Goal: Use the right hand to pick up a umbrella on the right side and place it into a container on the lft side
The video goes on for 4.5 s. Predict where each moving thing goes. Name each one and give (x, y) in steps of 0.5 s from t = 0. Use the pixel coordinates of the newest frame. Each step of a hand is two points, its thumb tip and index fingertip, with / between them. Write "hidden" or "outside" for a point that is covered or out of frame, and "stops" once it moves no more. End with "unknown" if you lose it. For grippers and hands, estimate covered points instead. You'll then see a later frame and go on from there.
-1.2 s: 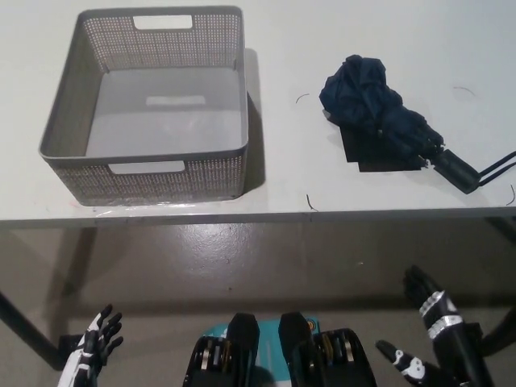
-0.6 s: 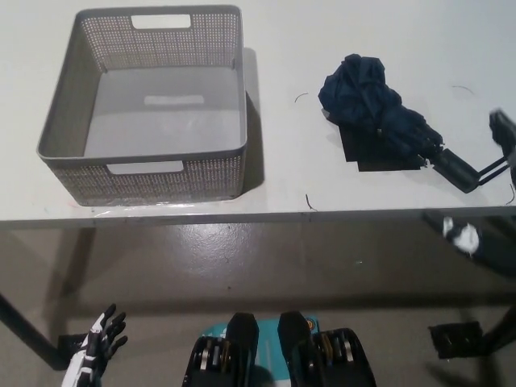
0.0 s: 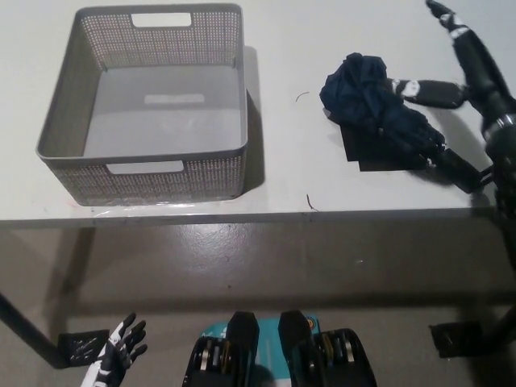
folded navy umbrella: (392, 121) (392, 121) (396, 120) (400, 121) (360, 94) (242, 35) (140, 7) (120, 51) (148, 125) (148, 124)
left robot hand: (110, 343)/(134, 314) (111, 348)/(136, 319) (116, 356)/(142, 326) (117, 354)/(143, 325) (115, 354)/(141, 326) (115, 357)/(142, 328) (120, 360)/(147, 332) (130, 358)/(158, 332) (140, 352)/(169, 325) (150, 348)/(178, 324)
right robot hand: (384, 85)/(428, 2) (362, 127)/(397, 73) (375, 153)/(406, 102) (385, 143)/(411, 106) (347, 116)/(373, 79) (230, 62)/(260, 26) (129, 34)/(161, 0) (111, 69)/(138, 20) (145, 114)/(164, 49) (164, 74)/(192, 0)

